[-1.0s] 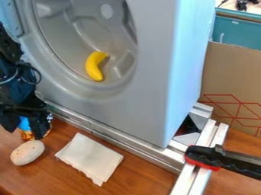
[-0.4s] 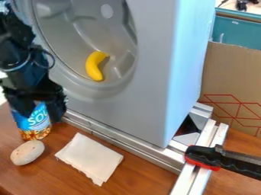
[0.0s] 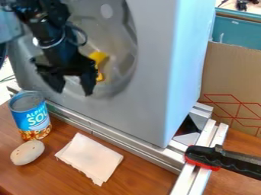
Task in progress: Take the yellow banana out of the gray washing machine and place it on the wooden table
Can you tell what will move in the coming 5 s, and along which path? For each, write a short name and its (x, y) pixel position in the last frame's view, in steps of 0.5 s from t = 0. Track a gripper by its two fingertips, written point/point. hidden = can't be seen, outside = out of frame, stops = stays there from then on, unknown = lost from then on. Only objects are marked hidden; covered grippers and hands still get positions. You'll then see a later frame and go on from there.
yellow banana: (95, 66) (95, 66) (95, 66) (95, 66) (90, 70) (75, 85) (41, 114) (35, 141) (35, 170) (33, 176) (31, 177)
black robot gripper: (60, 92)/(89, 95) (67, 72)/(95, 73) (71, 68)/(99, 68) (78, 74)/(100, 73) (77, 85)/(95, 83) (60, 105)/(77, 103) (22, 134)/(40, 133) (12, 164)/(30, 164) (11, 190)/(29, 191) (8, 193)/(28, 193) (3, 193)/(29, 193)

